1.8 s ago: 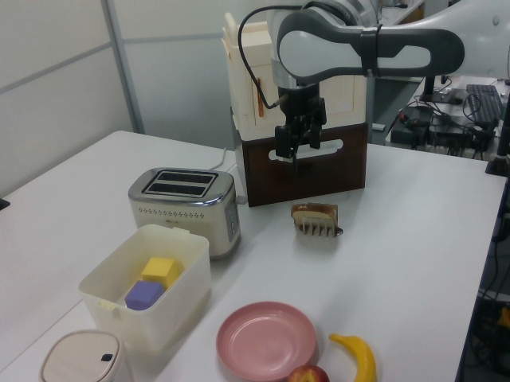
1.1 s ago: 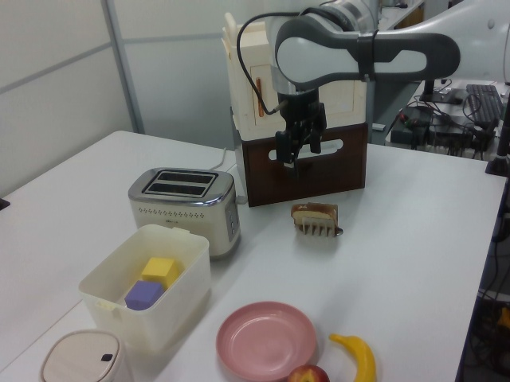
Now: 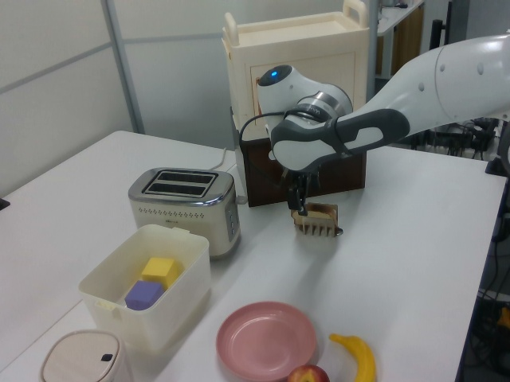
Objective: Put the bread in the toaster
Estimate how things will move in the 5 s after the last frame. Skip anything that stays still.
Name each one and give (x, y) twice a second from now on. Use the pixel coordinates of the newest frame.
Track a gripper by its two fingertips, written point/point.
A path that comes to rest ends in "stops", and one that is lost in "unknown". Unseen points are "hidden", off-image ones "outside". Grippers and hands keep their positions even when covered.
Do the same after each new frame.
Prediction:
slice of bread: (315, 220) (315, 220) (315, 212) (303, 172) (265, 134) (218, 132) (181, 149) (179, 170) (189, 176) (185, 170) (179, 166)
gripper: (315, 187)/(304, 213) (319, 190)/(310, 216) (318, 200)/(317, 206) (313, 163)/(312, 166) (278, 119)/(276, 121) (224, 111)/(221, 113) (187, 143)/(184, 145) (196, 170)/(193, 172) (205, 173)/(201, 177) (204, 170)/(200, 173) (191, 159)/(189, 161)

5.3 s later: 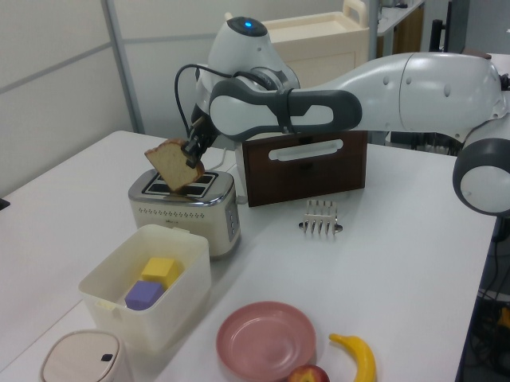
slice of bread: (175, 166) (176, 175) (178, 181) stops
gripper: (194, 163)/(191, 165) (197, 169)/(191, 175) (200, 166)/(191, 174) (208, 160)/(195, 170) (219, 175)/(208, 186) (208, 180)/(201, 187) (198, 175)/(195, 177) (195, 167)/(188, 173) (201, 177)/(192, 185) (206, 188)/(197, 196) (203, 187)/(200, 191)

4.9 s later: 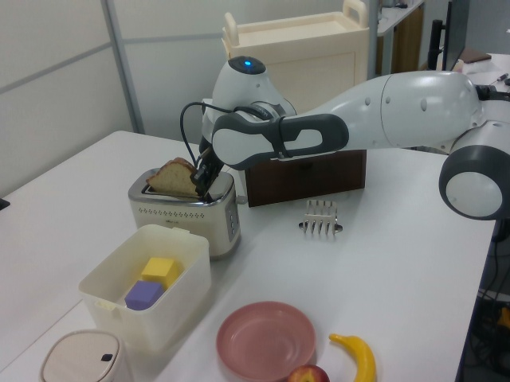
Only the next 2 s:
slice of bread: (175, 182) (179, 174) (180, 180) (174, 189) (171, 193)
gripper: (204, 189)/(200, 192) (207, 179)/(203, 182) (208, 178)/(203, 183) (211, 173)/(200, 181) (268, 165)/(245, 183)

